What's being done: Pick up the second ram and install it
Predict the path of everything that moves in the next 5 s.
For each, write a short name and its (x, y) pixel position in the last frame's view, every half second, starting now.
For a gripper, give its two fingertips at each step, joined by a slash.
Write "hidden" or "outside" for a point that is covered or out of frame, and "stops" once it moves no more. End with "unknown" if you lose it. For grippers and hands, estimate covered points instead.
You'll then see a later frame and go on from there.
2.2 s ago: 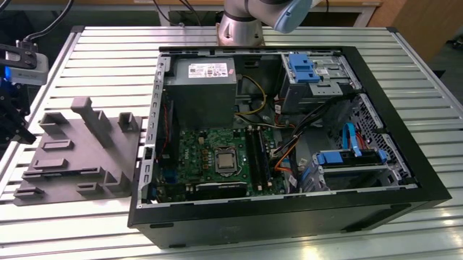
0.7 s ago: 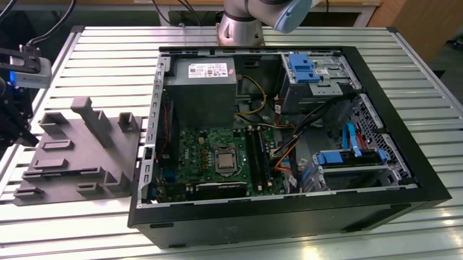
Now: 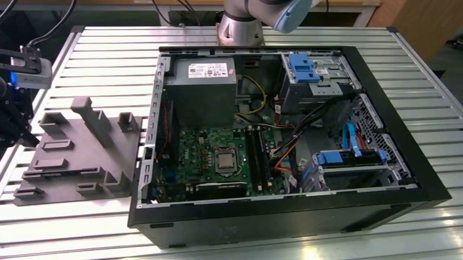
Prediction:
gripper: (30, 144)/(30, 144) (31, 144)/(31, 145) (31, 145)/(31, 145) (32, 145)/(32, 146) (33, 146)/(32, 146) (33, 146)/(33, 147) (34, 147)/(34, 147) (35, 148)/(35, 148) (36, 149)/(36, 150) stops

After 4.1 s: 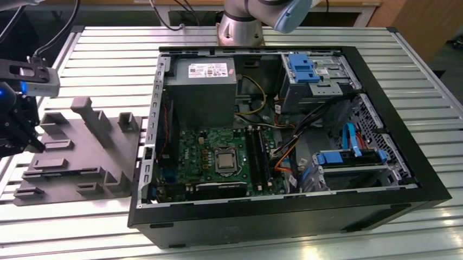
gripper: (37, 150)/(36, 150) (37, 151)/(37, 151) (38, 152)/(38, 152) (38, 153)/(38, 154) (39, 155)/(39, 155) (39, 155)/(39, 156) (40, 157)/(40, 157) (40, 158)/(40, 158) (41, 159)/(41, 159) stops

